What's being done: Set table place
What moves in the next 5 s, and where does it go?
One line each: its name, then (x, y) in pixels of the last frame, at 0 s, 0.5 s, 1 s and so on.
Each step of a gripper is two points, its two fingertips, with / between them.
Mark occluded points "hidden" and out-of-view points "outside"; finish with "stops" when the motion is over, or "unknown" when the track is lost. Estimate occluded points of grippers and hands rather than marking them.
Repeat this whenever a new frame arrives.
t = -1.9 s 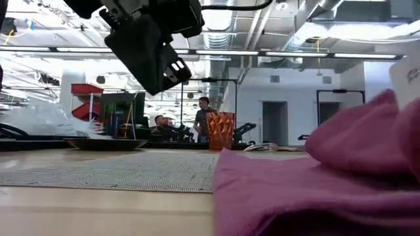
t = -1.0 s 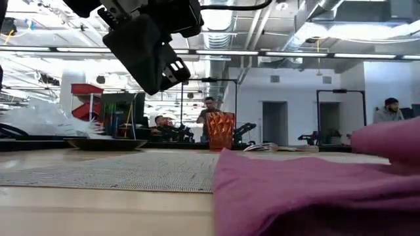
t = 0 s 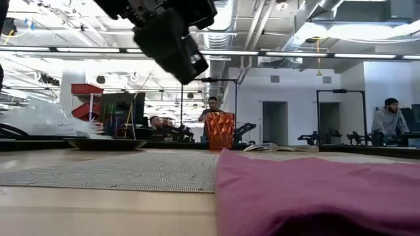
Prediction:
purple cloth napkin: (325, 193) (325, 193) (325, 193) (324, 193) (319, 191) (315, 190) (266, 163) (258, 155) (233, 147) (217, 142) (208, 140)
left gripper: (184, 84)/(190, 80) (198, 101)/(205, 95) (212, 119)/(220, 109) (223, 134)/(232, 123) (225, 136)/(232, 130) (228, 138)/(232, 137) (219, 94)/(223, 93) (216, 94)/(220, 93) (211, 93)/(215, 91) (206, 95)/(210, 93) (202, 91)/(206, 89)
right gripper: outside outside outside outside outside outside outside (399, 91)/(413, 94) (382, 93)/(396, 95) (369, 95)/(382, 97) (364, 96)/(377, 98)

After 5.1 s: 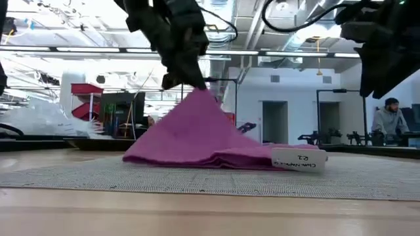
purple cloth napkin: (207, 139) (200, 130) (199, 108) (173, 115) (147, 123) (119, 137) (88, 160) (98, 171) (102, 173) stops
left gripper: (201, 90)/(205, 88) (195, 81)/(199, 79) (200, 47)/(204, 45) (136, 46)/(136, 42) (71, 44)/(68, 39) (25, 50)/(21, 40) (4, 66)/(3, 49) (0, 87)/(0, 63) (105, 131)/(112, 121) (81, 133)/(97, 122) (32, 152)/(53, 140)
right gripper: (363, 96)/(376, 98) (362, 96)/(375, 98) (361, 96)/(375, 98) (359, 91)/(372, 95) (358, 85)/(369, 92) (356, 81)/(367, 90) (354, 80)/(366, 89) (355, 82)/(368, 90) (369, 88)/(381, 94) (375, 89)/(387, 93) (377, 89)/(389, 93)

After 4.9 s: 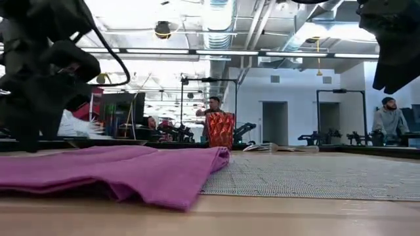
purple cloth napkin: (102, 173) (104, 173) (106, 171) (114, 162) (134, 151) (143, 165) (153, 168) (157, 170) (157, 166) (174, 172) (174, 172)
left gripper: (30, 151)/(51, 138) (40, 154)/(64, 149) (69, 148)/(77, 146) (120, 110)/(127, 107) (158, 91)/(168, 90) (204, 120)/(210, 115) (214, 102)/(227, 85) (169, 125)/(178, 112) (122, 136)/(133, 132) (163, 97)/(177, 104) (130, 117)/(145, 120)
right gripper: (376, 89)/(388, 93) (380, 89)/(390, 94) (388, 88)/(396, 93) (399, 81)/(405, 87) (396, 81)/(402, 86) (395, 80)/(402, 86) (398, 82)/(404, 87) (402, 82)/(408, 87) (404, 82)/(409, 87) stops

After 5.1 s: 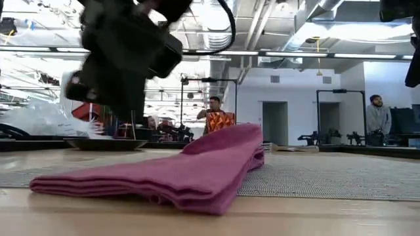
purple cloth napkin: (174, 172) (174, 172) (215, 181) (188, 182) (161, 183) (143, 181) (160, 172) (175, 173) (224, 169) (250, 130) (248, 77)
grey woven placemat: (230, 169) (230, 169) (233, 173) (229, 174) (225, 176) (222, 176) (225, 171) (228, 171) (238, 169) stops
left gripper: (123, 121)/(138, 123) (67, 172)/(98, 153) (77, 187)/(112, 168) (50, 188)/(76, 173) (22, 189)/(40, 179) (0, 186)/(11, 179) (4, 175)/(22, 163) (33, 184)/(69, 171) (107, 166)/(120, 162) (173, 78)/(179, 74) (214, 21)/(219, 15)

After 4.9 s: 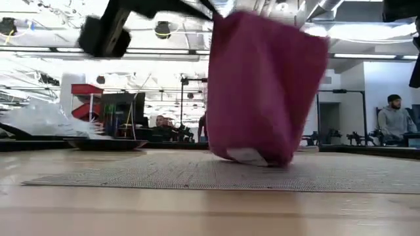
purple cloth napkin: (262, 85) (212, 59) (205, 58) (235, 53) (227, 118) (215, 157) (222, 154) (223, 153) (231, 148) (236, 145) (252, 136)
left gripper: (214, 21)/(219, 15) outside outside outside (172, 119)/(178, 115) (189, 112)/(196, 107) (217, 100)/(225, 94) (222, 98)/(230, 91) (226, 90)/(234, 83) (225, 85)/(235, 78) (243, 72)/(252, 66)
right gripper: (410, 84)/(416, 88) (409, 84)/(415, 88) (408, 83)/(413, 87) (403, 75)/(408, 79) (365, 87)/(370, 91) (302, 110)/(308, 113) (237, 131)/(242, 133) (221, 143)/(226, 145) (210, 139)/(220, 142) (222, 133)/(242, 132) (250, 111)/(274, 110)

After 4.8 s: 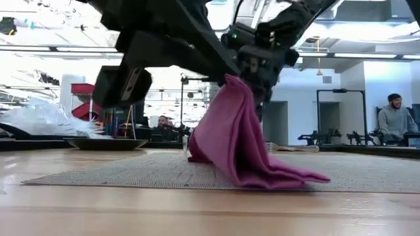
purple cloth napkin: (240, 143) (268, 127) (284, 118) (281, 120) (281, 117) (286, 111) (304, 101) (342, 85) (354, 94) (336, 122) (314, 134)
left gripper: (228, 80)/(238, 73) (263, 62)/(271, 56) (284, 56)/(290, 51) (285, 64)/(290, 60) (286, 58)/(289, 54) (288, 42)/(289, 36) (281, 39)/(282, 33) (263, 55)/(267, 51) (243, 75)/(247, 71) (231, 93)/(235, 90) (244, 113)/(250, 109)
right gripper: (238, 126)/(260, 122) (266, 91)/(293, 93) (282, 71)/(311, 75) (279, 75)/(303, 72) (282, 74)/(295, 70) (289, 59)/(296, 68) (303, 39)/(308, 53) (328, 11)/(336, 17) (343, 14)/(352, 21) (330, 66)/(336, 75) (309, 99)/(312, 107)

